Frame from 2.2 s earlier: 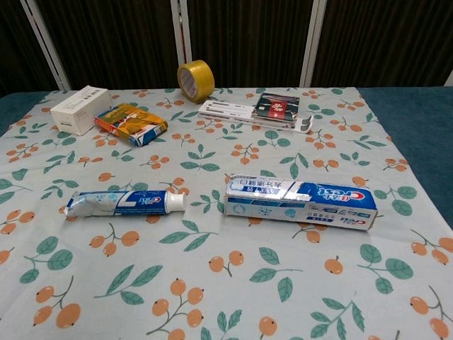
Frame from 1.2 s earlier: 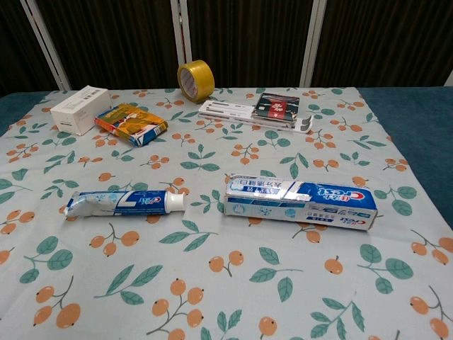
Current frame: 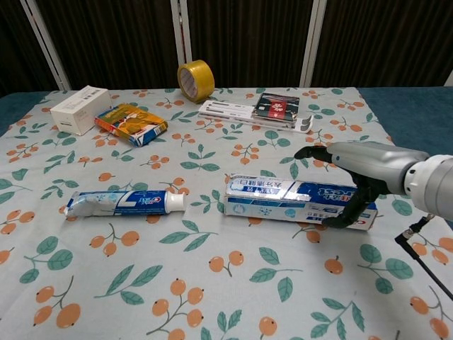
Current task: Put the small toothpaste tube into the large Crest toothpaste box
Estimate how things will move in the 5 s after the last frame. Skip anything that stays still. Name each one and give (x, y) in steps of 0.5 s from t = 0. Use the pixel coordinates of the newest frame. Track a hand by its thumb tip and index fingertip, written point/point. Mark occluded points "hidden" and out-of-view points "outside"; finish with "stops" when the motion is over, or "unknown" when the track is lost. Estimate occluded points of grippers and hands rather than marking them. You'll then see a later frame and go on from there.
large Crest toothpaste box: (300, 202) (300, 202) (306, 206) (327, 191) (369, 150) (401, 129) (408, 120) (409, 119) (410, 118) (412, 112) (408, 119)
small toothpaste tube: (125, 203) (125, 203) (125, 203) (125, 203) (125, 203) (125, 203) (125, 203) (125, 204) (128, 208) (136, 136) (162, 47)
left robot hand: outside outside outside outside outside (27, 182)/(60, 143) (84, 214)/(108, 178) (93, 216)/(109, 188) (105, 219)/(109, 199) (108, 143)/(113, 123) outside
right robot hand: (323, 222)/(296, 157) (330, 218)/(308, 165) (326, 221)/(311, 179) (342, 202)/(334, 164) (387, 164)/(377, 120) (419, 145)/(409, 97) (426, 138)/(416, 89) (426, 137)/(418, 88) (427, 136)/(419, 86) (429, 131)/(420, 81) (425, 138)/(416, 88)

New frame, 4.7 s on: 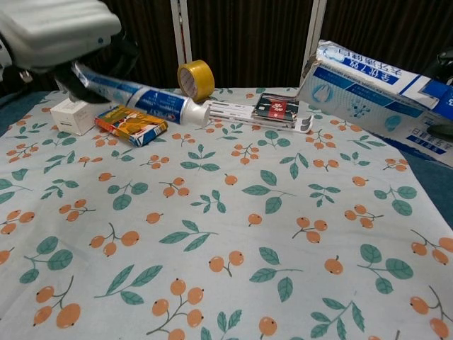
large Crest toothpaste box: (412, 110) (405, 125) (407, 122) (410, 118) (411, 113) (409, 82) (443, 52) (452, 18) (452, 5) hidden hidden
small toothpaste tube: (138, 96) (178, 14) (207, 29) (243, 31) (270, 30) (327, 28) hidden hidden hidden hidden hidden
left robot hand: (108, 101)/(113, 80) outside (181, 22)/(188, 1) (201, 19)/(208, 1) (232, 23)/(239, 2) (289, 22)/(297, 0) outside outside outside outside outside
right robot hand: (429, 130)/(420, 80) (423, 144)/(413, 93) (424, 141)/(415, 90) (426, 137)/(418, 88) (427, 132)/(420, 84) (430, 107)/(427, 57) outside outside outside outside outside

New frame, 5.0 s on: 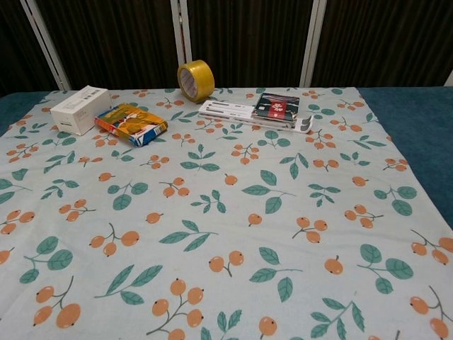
large Crest toothpaste box: hidden hidden hidden hidden (442, 39) (414, 111) (382, 193) (368, 227) (356, 251) stops
right robot hand: outside outside outside outside outside (399, 142)/(389, 127) (379, 176)/(372, 161) (359, 213)/(347, 176) (425, 203)/(401, 136) outside outside

